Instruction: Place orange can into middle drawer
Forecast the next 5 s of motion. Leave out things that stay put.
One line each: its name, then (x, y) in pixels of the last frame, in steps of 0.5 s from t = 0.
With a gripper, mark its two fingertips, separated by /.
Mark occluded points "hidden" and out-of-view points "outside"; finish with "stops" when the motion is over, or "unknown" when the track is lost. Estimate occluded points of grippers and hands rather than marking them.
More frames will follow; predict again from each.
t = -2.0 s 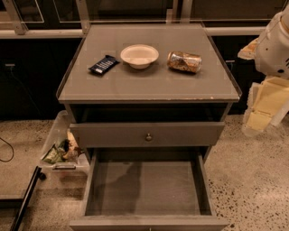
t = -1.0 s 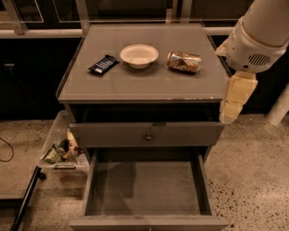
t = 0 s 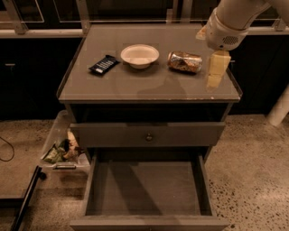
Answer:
robot gripper: (210, 89)/(196, 37) (208, 84)/(195, 33) (204, 83)/(193, 32) (201, 82)/(198, 33) (197, 81)/(202, 34) (191, 81)/(199, 39) (185, 81)/(197, 44) (180, 80)/(193, 46) (179, 76)/(188, 51) (178, 72)/(183, 55) (178, 70)/(183, 56)

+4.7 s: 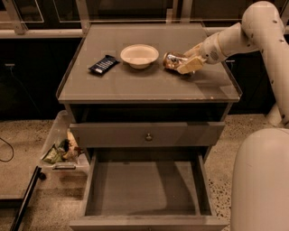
orange can: (180, 64) (180, 63) (179, 64) (178, 66) (182, 70) (188, 78) (195, 97) (198, 121) (194, 137) (192, 148) (191, 159)
robot gripper: (178, 71)/(182, 56) (179, 70)/(183, 56) (178, 71)/(182, 56) (178, 73)/(182, 57) (183, 78)/(186, 59) (190, 87)/(191, 65) (196, 108)/(196, 83) (198, 133)/(199, 107) (194, 149)/(196, 124) (192, 159)/(193, 135) (190, 170)/(192, 148)

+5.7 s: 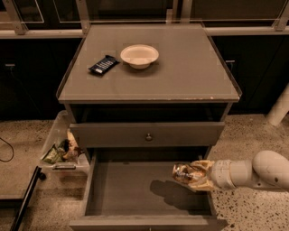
orange can: (189, 175) (181, 171) (174, 169) (168, 172) (163, 174) (160, 176) (160, 176) (160, 178) (160, 180) stops
robot gripper: (189, 185)/(191, 164) (181, 181)/(183, 161) (174, 177)/(177, 160) (168, 180)/(170, 163) (163, 183)/(165, 165) (160, 184)/(163, 166) (160, 184)/(163, 166) (162, 190)/(165, 164) (163, 196)/(167, 161) (174, 200)/(177, 159) (184, 203)/(188, 156)

